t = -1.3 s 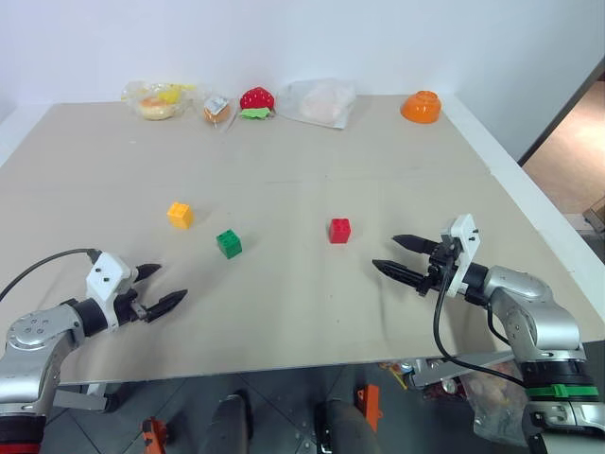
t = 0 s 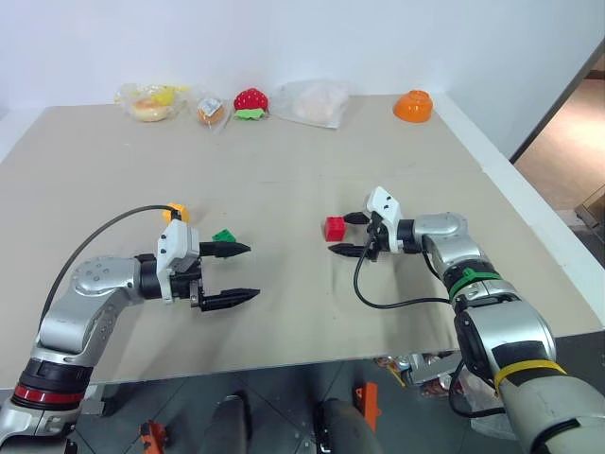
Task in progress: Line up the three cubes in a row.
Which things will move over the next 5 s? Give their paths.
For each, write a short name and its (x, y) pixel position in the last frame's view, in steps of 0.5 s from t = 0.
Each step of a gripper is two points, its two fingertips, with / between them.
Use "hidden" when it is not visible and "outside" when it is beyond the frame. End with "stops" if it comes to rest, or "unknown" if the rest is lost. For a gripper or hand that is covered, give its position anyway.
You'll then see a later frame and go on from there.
red cube: (335, 229) (332, 255) (335, 281) (343, 277) (345, 271) (346, 271) (350, 273) stops
green cube: (225, 242) (225, 242) (225, 242) (225, 242) (225, 242) (225, 242) (228, 243) (232, 243) (252, 250) (289, 263) (300, 271)
left gripper: (251, 249)/(261, 291) (227, 257)/(239, 299) (213, 263)/(225, 302) (216, 262)/(226, 302) (215, 265)/(227, 304) (199, 270)/(214, 303) (206, 253)/(224, 282) (228, 237)/(244, 256) (255, 239)/(269, 257) (292, 253)/(303, 274) (305, 260)/(313, 282)
right gripper: (341, 219)/(327, 248) (336, 247)/(328, 270) (339, 274)/(334, 296) (347, 270)/(342, 290) (350, 263)/(346, 288) (364, 246)/(364, 279) (345, 232)/(348, 275) (334, 238)/(335, 282) (354, 234)/(346, 273) (390, 228)/(374, 261) (404, 227)/(385, 258)

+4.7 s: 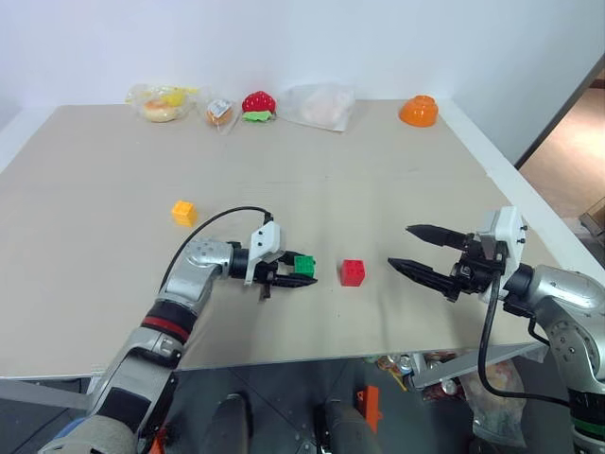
green cube: (304, 269) (297, 272) stops
yellow cube: (183, 214) (183, 214) (183, 214) (183, 214) (183, 214) (183, 214) (183, 214) (193, 218) (216, 230) (239, 274) (243, 275)
left gripper: (309, 258)/(318, 281) (302, 261)/(311, 282) (271, 257)/(281, 282) (225, 249)/(236, 280) (193, 234)/(209, 261) (187, 225)/(205, 243) (180, 215)/(201, 226) (189, 213)/(207, 222) (217, 221)/(228, 237) (243, 264)/(248, 285) (246, 265)/(251, 286)
right gripper: (406, 228)/(387, 259) (403, 226)/(384, 258) (397, 219)/(379, 252) (394, 205)/(376, 239) (375, 181)/(355, 214) (356, 180)/(336, 213) (337, 179)/(317, 213) (334, 193)/(317, 229) (341, 225)/(331, 264) (343, 230)/(335, 270) (346, 230)/(336, 269)

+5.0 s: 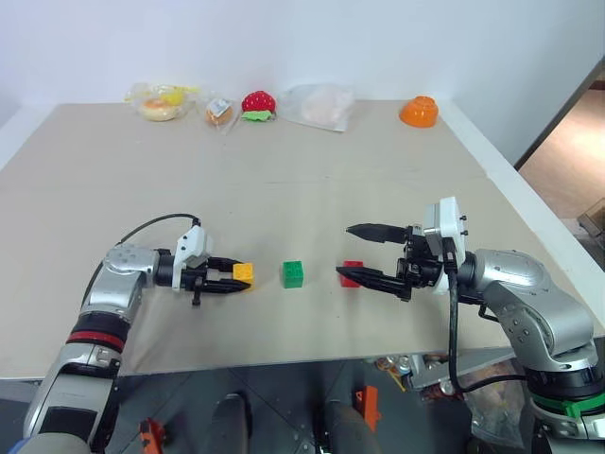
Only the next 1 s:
left gripper: (246, 265)/(251, 286) (241, 264)/(244, 288) (198, 275)/(198, 310)

